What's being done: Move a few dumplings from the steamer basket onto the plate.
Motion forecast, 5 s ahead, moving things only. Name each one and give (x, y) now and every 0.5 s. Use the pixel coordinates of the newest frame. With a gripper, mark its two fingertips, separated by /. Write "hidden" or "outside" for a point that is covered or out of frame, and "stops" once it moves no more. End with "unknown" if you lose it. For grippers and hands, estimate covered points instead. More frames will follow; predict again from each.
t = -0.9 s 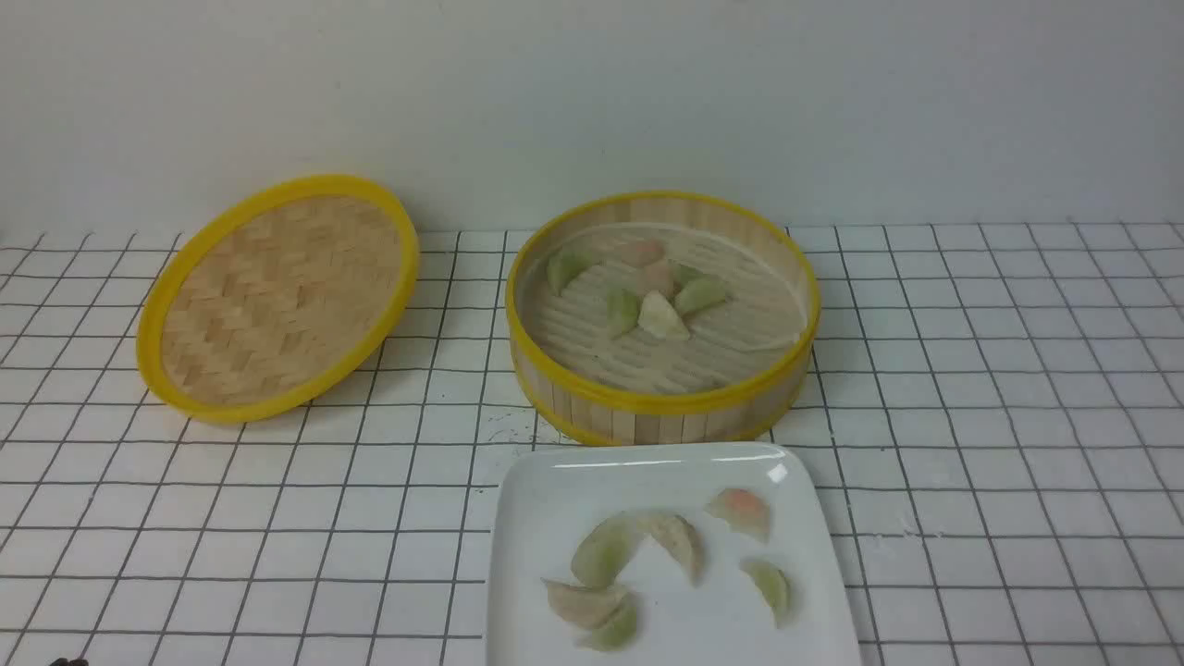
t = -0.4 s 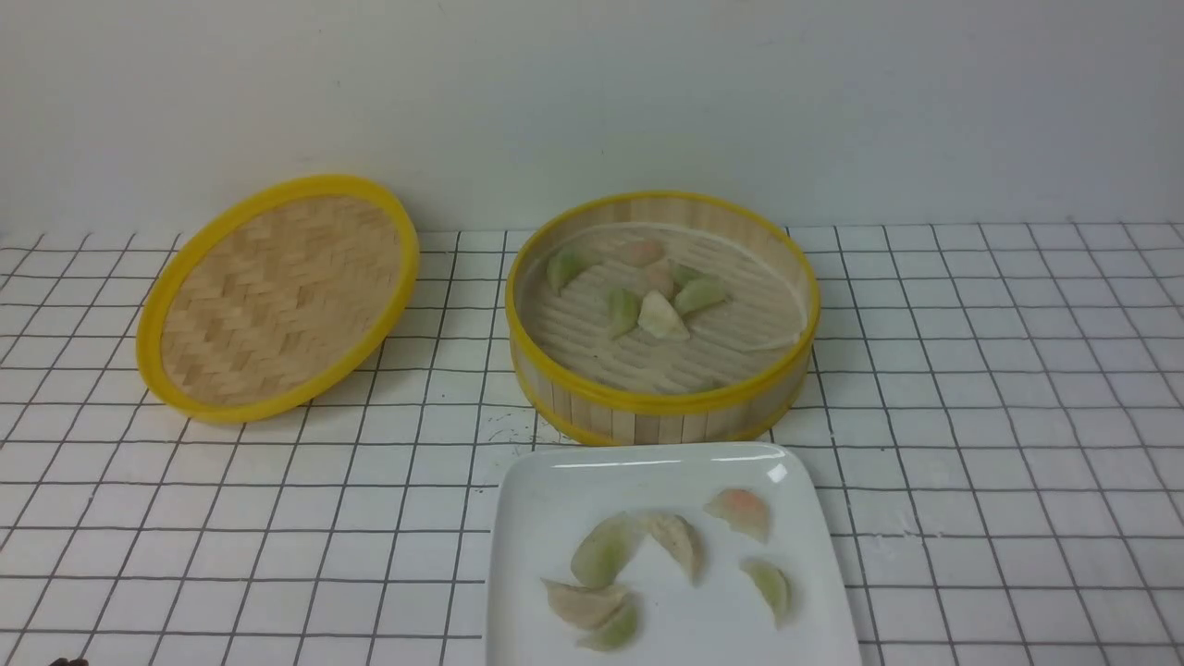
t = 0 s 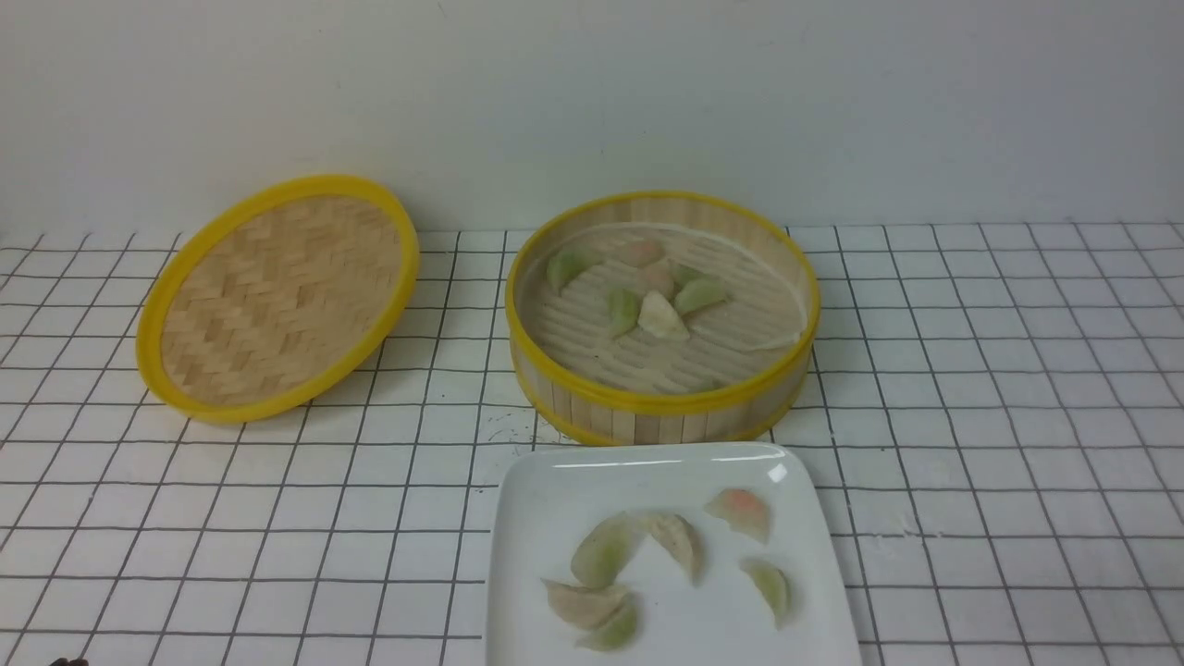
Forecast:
white dumpling: (662, 316) (662, 316) (662, 316) (662, 316) (662, 316) (662, 316) (662, 316) (661, 294) (677, 524) (686, 596) (686, 596)
robot's right gripper: outside outside outside (1075, 230)/(1076, 230) (716, 223)/(718, 223) (636, 299)/(670, 286) (639, 325)/(676, 310) (651, 289)/(669, 282) (687, 523)/(707, 514) (631, 509)/(693, 476) (668, 271)/(730, 252)

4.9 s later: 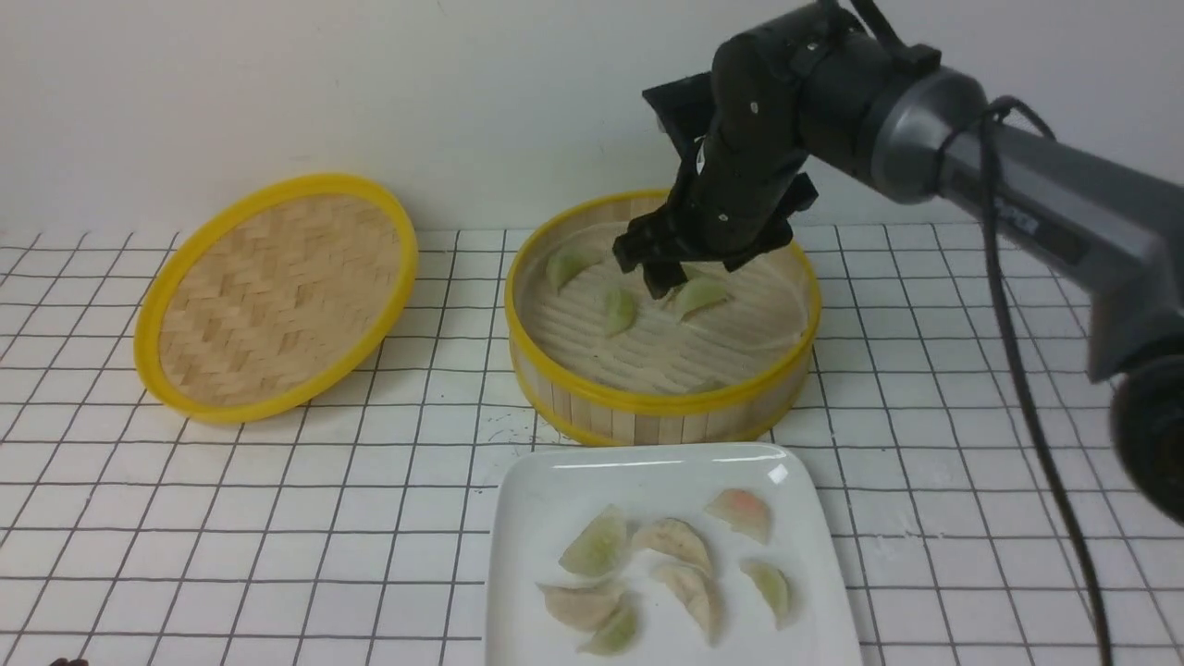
green dumpling: (701, 294) (701, 294) (701, 294) hidden hidden (644, 659) stops
robot's right gripper: (660, 277)/(724, 256) (668, 306)/(725, 288) (676, 311)/(723, 294) (672, 244)/(729, 230) (712, 637)/(770, 600) (640, 637)/(709, 594) (689, 387)/(720, 366) outside outside outside outside

